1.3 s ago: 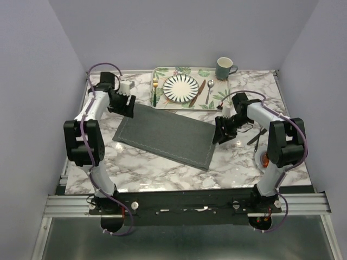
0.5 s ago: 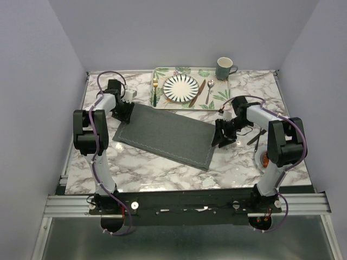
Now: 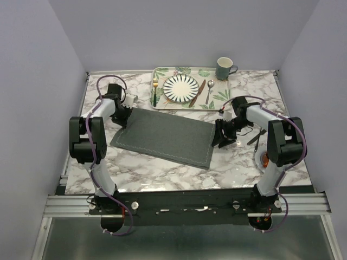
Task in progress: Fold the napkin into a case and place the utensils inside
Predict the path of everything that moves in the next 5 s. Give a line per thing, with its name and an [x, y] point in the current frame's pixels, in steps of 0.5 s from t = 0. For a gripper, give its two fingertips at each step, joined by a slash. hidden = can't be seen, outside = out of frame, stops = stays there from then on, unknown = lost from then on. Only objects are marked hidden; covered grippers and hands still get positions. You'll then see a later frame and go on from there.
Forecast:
dark grey cloth napkin: [165, 137] [172, 139] [180, 141] [186, 143] [186, 141] [183, 142] [177, 141] stops
robot's left gripper: [126, 127]/[126, 127] [158, 125]/[158, 125] [188, 138]/[188, 138] [192, 134]/[198, 134] [172, 135]/[176, 136] [167, 146]/[169, 147] [157, 135]/[160, 139] [185, 136]/[190, 141] [192, 141]/[196, 147] [192, 142]/[196, 147] [194, 144]/[194, 144]
robot's right gripper: [212, 145]/[218, 147] [212, 148]/[219, 150] [210, 148]/[219, 151] [210, 149]/[218, 153] [210, 136]/[216, 138] [210, 130]/[215, 131] [208, 151]/[211, 151] [203, 145]/[209, 148] [203, 146]/[206, 147] stops

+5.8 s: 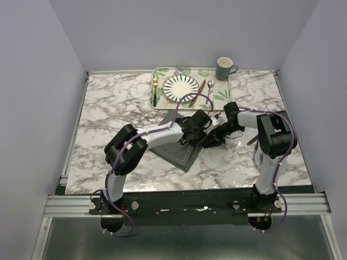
robot's left gripper: [196, 144]/[196, 144] [197, 145]/[197, 145] [201, 142]/[201, 142] [197, 142]/[201, 146] [159, 127]/[166, 136] [150, 144]/[151, 153] [157, 141]/[155, 150] [157, 142]/[155, 150] [157, 144]/[155, 151] [156, 146]/[156, 146] [154, 148]/[154, 148]
robot's right gripper: [203, 146]/[204, 147] [203, 146]/[204, 147] [204, 146]/[204, 147] [203, 145]/[206, 147] [207, 147]/[210, 149] [208, 148]/[211, 150] [211, 142]/[215, 144] [208, 128]/[211, 129] [206, 134]/[208, 135] stops

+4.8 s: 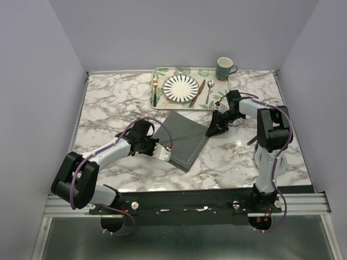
dark grey cloth napkin: [180, 141] [180, 141] [182, 144] [183, 147] [184, 148] [184, 148] [184, 148] [181, 146] [181, 147] [181, 149] [181, 150]
robot's left gripper: [154, 147]/[154, 147] [156, 141]/[154, 148] [160, 137]/[162, 142] [158, 142]/[160, 145] [158, 114]/[168, 125] [168, 118]/[178, 123] [162, 137]/[171, 133] [158, 144]/[166, 139] [173, 129]/[181, 125] [168, 140]/[176, 135] [186, 120]/[193, 115]
robot's right gripper: [207, 135]/[209, 136] [205, 133]/[209, 135] [199, 122]/[203, 123] [204, 149]/[208, 150] [201, 133]/[206, 132] [195, 136]/[203, 136] [194, 146]/[203, 151] [194, 137]/[202, 138] [193, 139]/[199, 145] [196, 136]/[201, 143] [194, 128]/[199, 136]

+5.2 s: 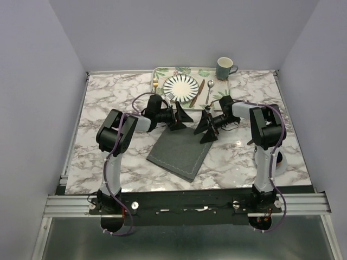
robot's left gripper: [185, 126]/[192, 120] [176, 121]/[183, 115] [175, 128]/[181, 122] [169, 128]/[175, 122] [165, 148]/[171, 143] [159, 148]/[166, 142] [179, 155]/[179, 158] [188, 168]/[188, 173] [189, 167]/[187, 173] [188, 169]/[187, 172] [188, 170]/[188, 170]
robot's right gripper: [194, 133]/[200, 142] [195, 134]/[201, 142] [193, 131]/[198, 137] [195, 134]/[201, 142] [196, 138]/[202, 145] [196, 139]/[202, 146] [199, 133]/[204, 136] [201, 133]/[207, 135] stops

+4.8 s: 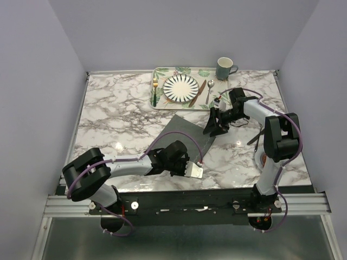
robot's left gripper: [188, 171]/[188, 171] [187, 148]/[187, 148] [179, 123]/[179, 123] [177, 118]/[177, 118] [175, 120]/[175, 120] [170, 117]/[174, 121] [165, 128]/[171, 130] [166, 146]/[172, 145] [162, 148]/[166, 145] [168, 134]/[174, 134] [168, 143]/[174, 138]
robot's right gripper: [204, 133]/[210, 136] [204, 132]/[210, 135] [205, 127]/[211, 129] [205, 127]/[211, 129] [205, 127]/[211, 129] [207, 129]/[212, 130] [202, 128]/[205, 129] [194, 133]/[197, 134] [196, 137]/[199, 139] [190, 123]/[195, 128] [188, 133]/[193, 141]

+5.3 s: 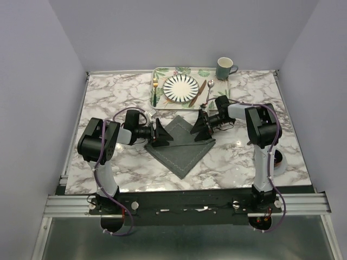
robot's left gripper: [168, 143]/[173, 139] [167, 140]/[170, 139] [163, 138]/[165, 139] [166, 158]/[166, 158] [176, 137]/[177, 139] [207, 133]/[211, 138] [207, 143]/[211, 148] [208, 145]/[208, 145] [205, 144]/[205, 144] [205, 143]/[205, 143] [207, 141]/[207, 141]
robot's right gripper: [191, 133]/[195, 140] [195, 136]/[199, 139] [206, 143]/[208, 144] [205, 140]/[208, 141] [212, 135]/[220, 138] [211, 137]/[218, 140] [210, 136]/[217, 140] [209, 136]/[216, 141] [207, 135]/[214, 142] [205, 133]/[211, 141] [204, 134]/[210, 141]

